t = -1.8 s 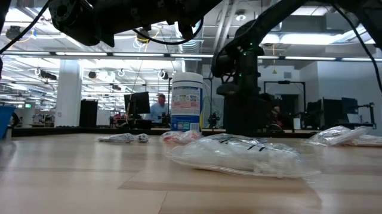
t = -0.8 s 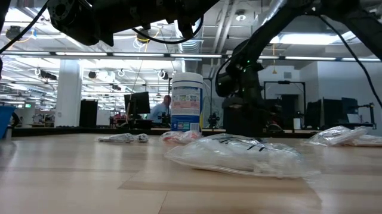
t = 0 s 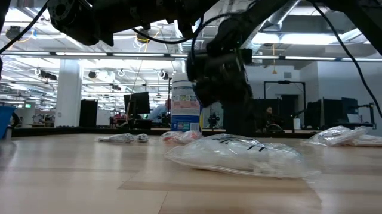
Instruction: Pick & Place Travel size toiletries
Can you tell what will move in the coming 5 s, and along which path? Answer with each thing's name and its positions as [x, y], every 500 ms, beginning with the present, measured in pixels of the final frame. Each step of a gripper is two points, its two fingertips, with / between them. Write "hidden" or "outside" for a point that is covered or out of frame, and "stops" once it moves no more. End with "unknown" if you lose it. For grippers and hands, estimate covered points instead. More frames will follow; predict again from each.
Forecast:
robot's left gripper: outside outside outside outside [191, 53]/[193, 47] [218, 93]/[217, 88] [205, 106]/[205, 106] [197, 106]/[197, 106] [215, 140]/[215, 140] [209, 149]/[209, 149] [210, 142]/[210, 142]
robot's right gripper: [235, 129]/[235, 129] [238, 95]/[238, 95] [280, 79]/[280, 79] [290, 79]/[290, 79] [255, 119]/[255, 119] [264, 136]/[264, 136] [255, 131]/[255, 131] [254, 129]/[254, 129] [258, 130]/[258, 130] stops

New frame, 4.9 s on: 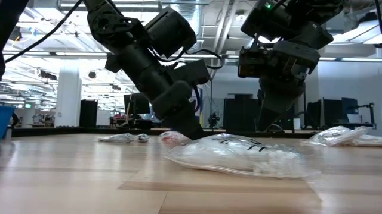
flat toiletry packet in clear plastic: hidden hidden hidden hidden hidden hidden [131, 152] [157, 151] [183, 149] [189, 149] [195, 148]
robot's left gripper: [208, 143]/[208, 143] [221, 133]/[221, 133] [220, 134]/[220, 134] [216, 136]/[216, 136] [212, 140]/[212, 139] [174, 128]/[174, 128] [76, 133]/[76, 133] [104, 155]/[104, 155] [131, 120]/[131, 120] [149, 124]/[149, 124] [172, 158]/[172, 158]
robot's right gripper: [259, 130]/[259, 130] [271, 136]/[271, 136] [277, 133]/[277, 133] [293, 150]/[293, 150] [277, 145]/[277, 145] [267, 144]/[267, 144] [215, 107]/[215, 107] [220, 110]/[220, 110] [224, 111]/[224, 111] [228, 111]/[228, 111] [229, 112]/[229, 112]

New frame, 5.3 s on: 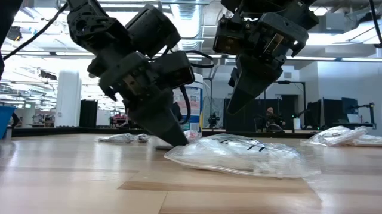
flat toiletry packet in clear plastic: [198, 147] [210, 146] [210, 146] [210, 146] [210, 146] [210, 146] [209, 143] [209, 143] [209, 146] stops
robot's left gripper: [190, 150]/[190, 150] [194, 134]/[194, 134] [182, 135]/[182, 135] [184, 133]/[181, 134] [190, 127]/[183, 132] [185, 154]/[182, 156] [184, 146]/[184, 146] [187, 131]/[187, 131] [184, 134]/[184, 134] [174, 145]/[174, 145] [161, 158]/[161, 158]
robot's right gripper: [230, 113]/[230, 113] [239, 117]/[239, 117] [247, 146]/[247, 146] [246, 147]/[246, 147] [242, 147]/[242, 147] [243, 147]/[243, 147] [242, 146]/[242, 146] [240, 146]/[240, 146] [235, 141]/[234, 141] [239, 143]/[238, 143] [239, 143]/[238, 143]

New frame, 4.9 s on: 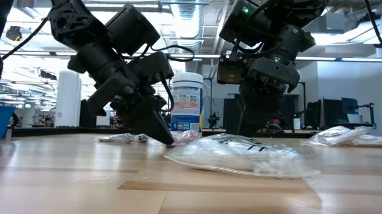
flat toiletry packet in clear plastic: [207, 146] [208, 146] [202, 146] [192, 147] [192, 147] [192, 147] [194, 145] [195, 144] [195, 144] [196, 144] [199, 143]
robot's left gripper: [162, 157]/[162, 157] [161, 166]/[161, 166] [166, 155]/[166, 155] [163, 130]/[163, 130] [153, 135]/[153, 135] [151, 137]/[151, 137] [150, 149]/[150, 149] [150, 151]/[149, 151] [149, 152]/[149, 152] [153, 150]/[153, 150] [162, 147]/[162, 147]
robot's right gripper: [239, 143]/[238, 143] [237, 142]/[236, 143] [237, 142]/[236, 143] [237, 142]/[236, 142] [236, 141]/[235, 142] [235, 141]/[234, 142] [230, 134]/[229, 135] [219, 127]/[219, 131] [208, 132]/[212, 149] [201, 128]/[204, 145] [205, 131]/[207, 146]

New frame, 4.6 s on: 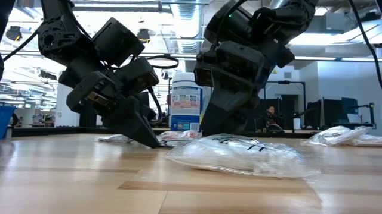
flat toiletry packet in clear plastic: [197, 144] [200, 142] [209, 139] [227, 139] [229, 137] [316, 73] hidden hidden hidden hidden hidden
robot's left gripper: [155, 150]/[155, 150] [163, 146]/[163, 146] [171, 147]/[171, 147] [184, 151]/[184, 151] [185, 148]/[185, 148] [161, 69]/[161, 69] [151, 64]/[151, 64] [153, 62]/[153, 62] [155, 64]/[155, 64] stops
robot's right gripper: [203, 130]/[206, 146] [203, 129]/[206, 145] [198, 124]/[200, 141] [210, 138]/[213, 149] [217, 146]/[217, 147] [302, 86]/[302, 86] outside outside outside outside outside

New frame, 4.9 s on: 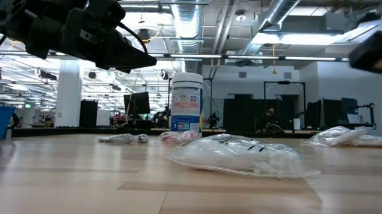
robot's left gripper: [156, 63]/[156, 63] [156, 63]/[156, 63] [156, 63]/[156, 63] [156, 63]/[156, 63] [157, 64]/[157, 64] [157, 64]/[157, 64] [156, 65]/[156, 65] [156, 67]/[156, 67] [156, 67]/[156, 67] [155, 68]/[155, 68] [156, 72]/[156, 72]

